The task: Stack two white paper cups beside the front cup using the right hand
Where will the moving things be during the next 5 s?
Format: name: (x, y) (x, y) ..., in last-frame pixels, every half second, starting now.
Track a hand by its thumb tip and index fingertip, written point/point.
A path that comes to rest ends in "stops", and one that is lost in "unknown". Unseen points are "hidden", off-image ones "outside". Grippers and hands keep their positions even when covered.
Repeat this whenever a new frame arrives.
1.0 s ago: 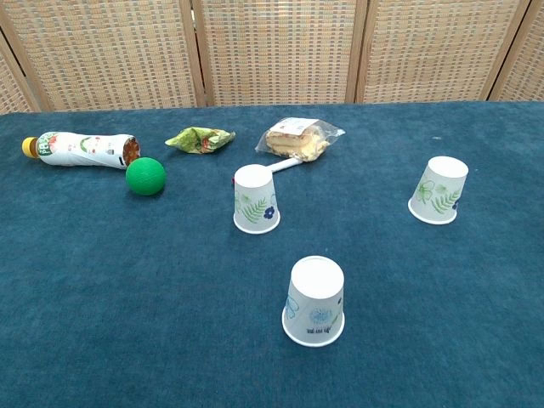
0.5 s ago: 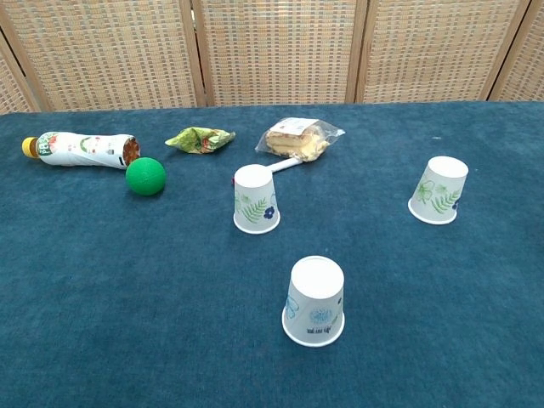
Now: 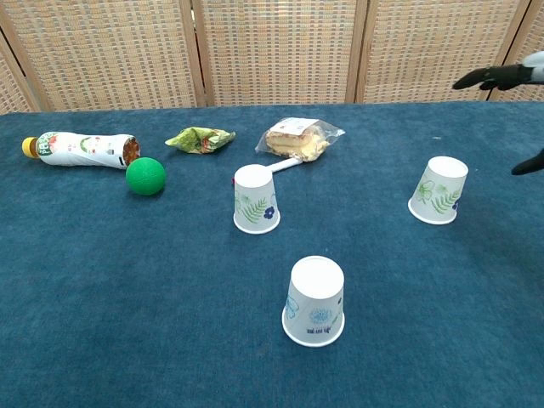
white paper cup with green leaf print: (439, 190) (439, 190) (442, 193) (443, 189) (432, 281) (411, 294) (395, 305) stops
white paper cup with blue flower print: (314, 301) (314, 301) (314, 301) (314, 301) (314, 301) (314, 301) (308, 297) (304, 292) stops
silver robot hand with black fingers: (513, 172)/(454, 87) (455, 201)/(404, 143) (448, 201)/(428, 173) (454, 200)/(426, 168) (456, 301)/(405, 266) (433, 312)/(386, 281) (422, 316)/(320, 256) (429, 279)/(313, 194) (377, 189)/(293, 110) (309, 180)/(257, 121) (271, 205)/(242, 168)

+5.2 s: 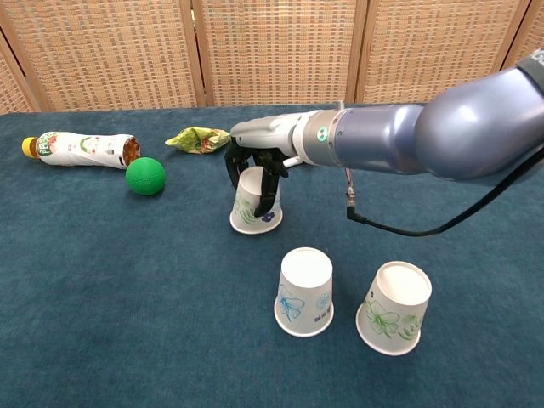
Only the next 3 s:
white paper cup with green leaf print: (257, 201) (262, 169) (355, 207) (396, 235) (371, 246) (366, 251) (366, 252)
silver robot hand with black fingers: (256, 214)/(236, 187) (264, 184)/(241, 155) (365, 225)/(327, 191) (408, 257)/(368, 222) (386, 268)/(333, 228) (414, 270)/(302, 190) (516, 147)/(410, 44)

